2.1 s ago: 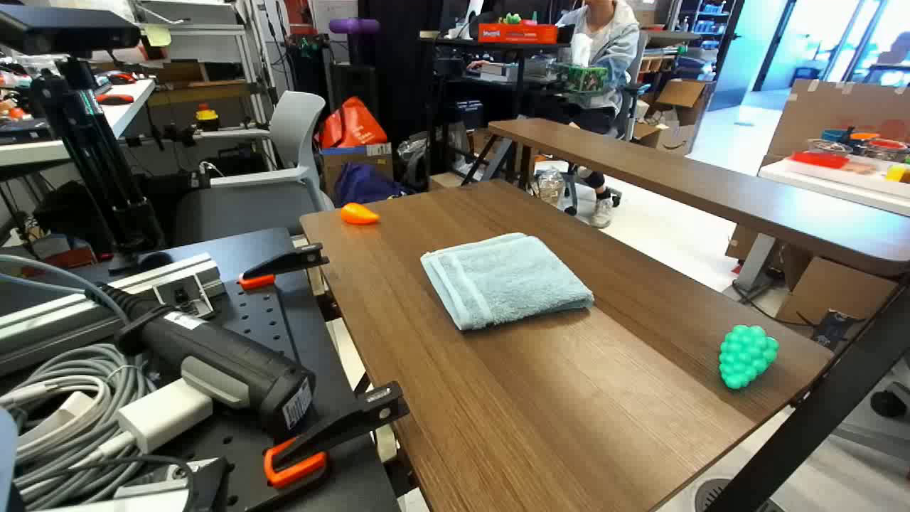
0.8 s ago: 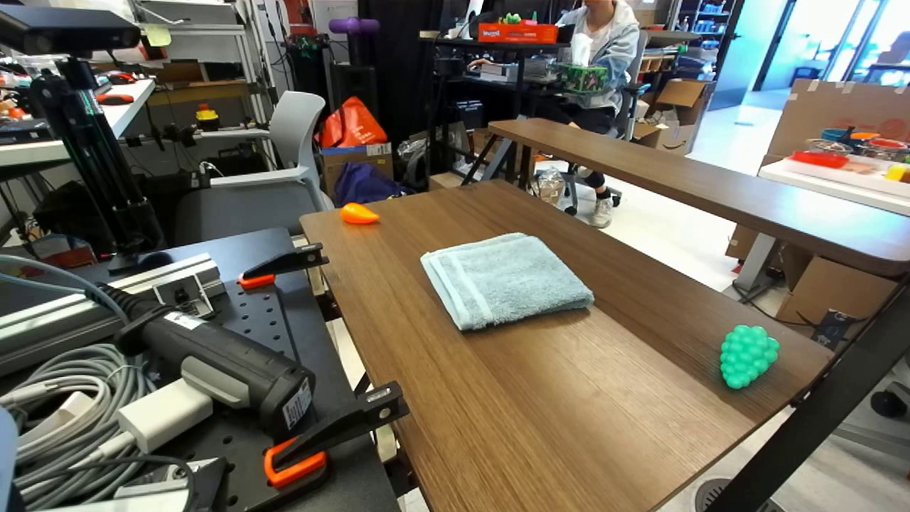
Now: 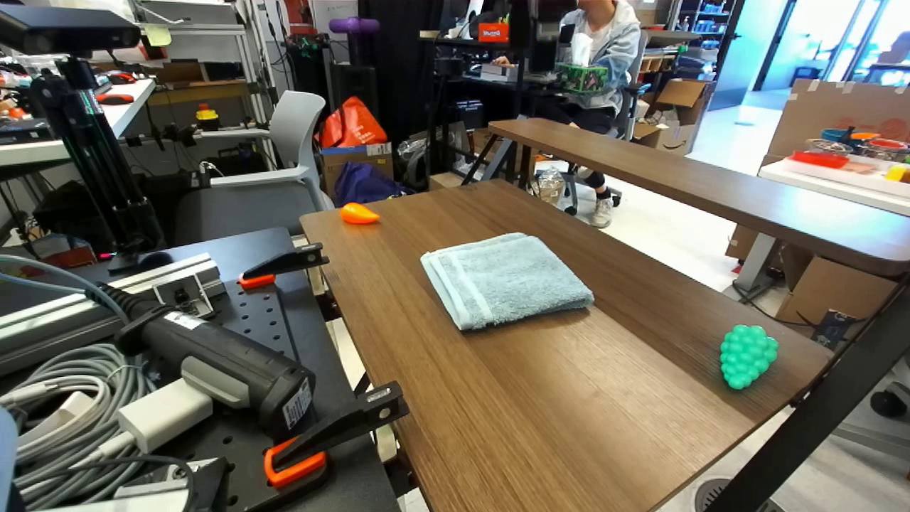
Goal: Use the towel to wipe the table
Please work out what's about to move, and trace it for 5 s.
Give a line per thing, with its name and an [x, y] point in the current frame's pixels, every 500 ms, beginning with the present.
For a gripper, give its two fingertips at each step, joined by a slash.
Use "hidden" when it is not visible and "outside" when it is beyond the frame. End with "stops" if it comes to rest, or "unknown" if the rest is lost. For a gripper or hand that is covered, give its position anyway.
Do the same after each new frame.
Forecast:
folded light blue towel: [506, 280] [506, 280] [506, 280] [506, 280] [510, 278] [523, 279] [559, 279] [547, 252] [502, 226] [470, 212] [473, 205]
gripper: [541, 65]/[519, 45] [509, 202]/[505, 173] [509, 207]/[505, 177] [505, 252]/[507, 222] [503, 306]/[508, 273] [509, 308]/[516, 275] [549, 318]/[559, 284] [547, 284]/[556, 256] [492, 239]/[494, 214] [470, 231]/[471, 208] [468, 219]/[467, 195]

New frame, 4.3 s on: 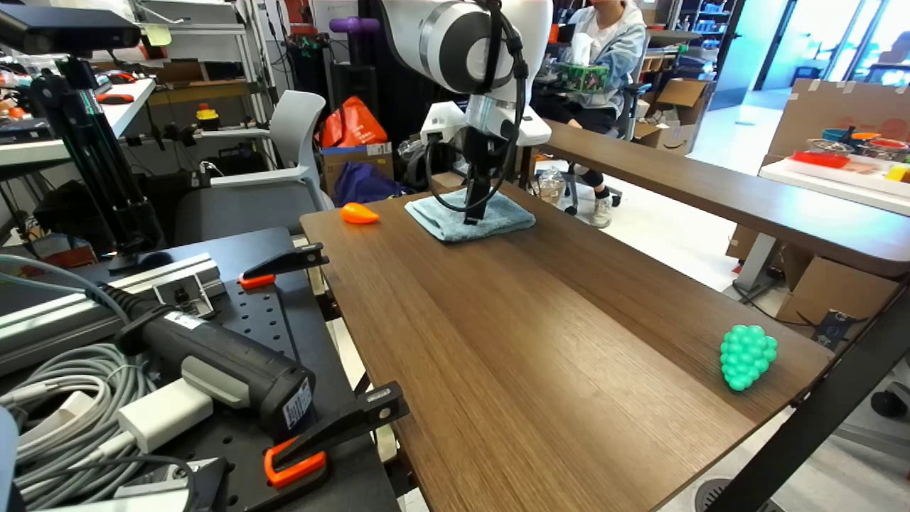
folded light blue towel: [469, 215] [472, 208] [475, 201] [486, 199] [502, 219] [462, 235] [460, 242] [471, 269] [482, 302] [484, 323] [509, 324]
gripper: [469, 231]/[470, 207] [471, 226]/[472, 202] [456, 211]/[453, 188] [497, 218]/[494, 193] [508, 242]/[505, 218] [462, 255]/[459, 231] [459, 259]/[457, 236] [470, 292]/[468, 267] [473, 341]/[476, 309] [474, 357]/[479, 321] [495, 357]/[503, 319]

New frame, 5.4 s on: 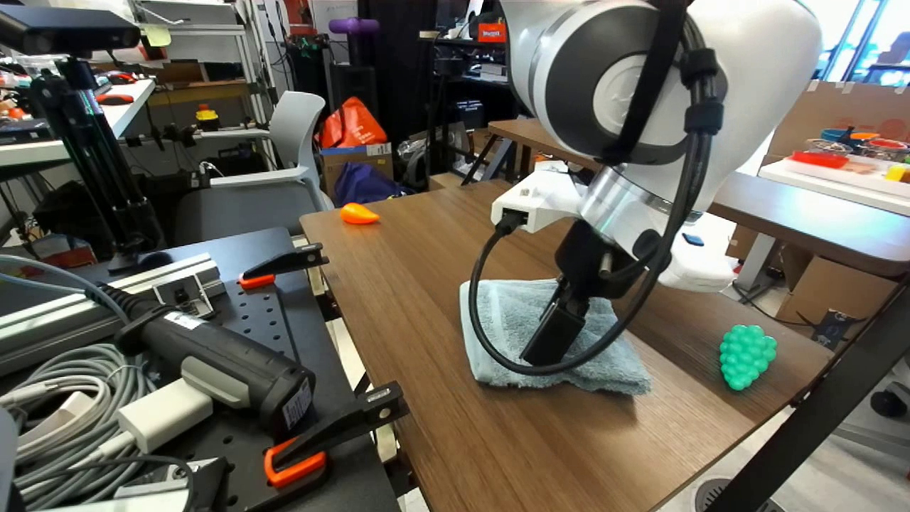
folded light blue towel: [546, 337] [570, 304] [521, 254] [497, 233] [527, 280] [535, 373] [496, 378] [461, 289] [463, 245] [493, 248] [527, 305]
gripper: [523, 375]/[541, 332] [549, 341]/[567, 304] [506, 278]/[517, 253] [483, 247]/[491, 231] [519, 292]/[523, 277] [544, 387]/[528, 356] [510, 397]/[486, 359] [468, 301]/[458, 272] [469, 254]/[464, 229] [491, 272]/[488, 247] [524, 333]/[518, 300]

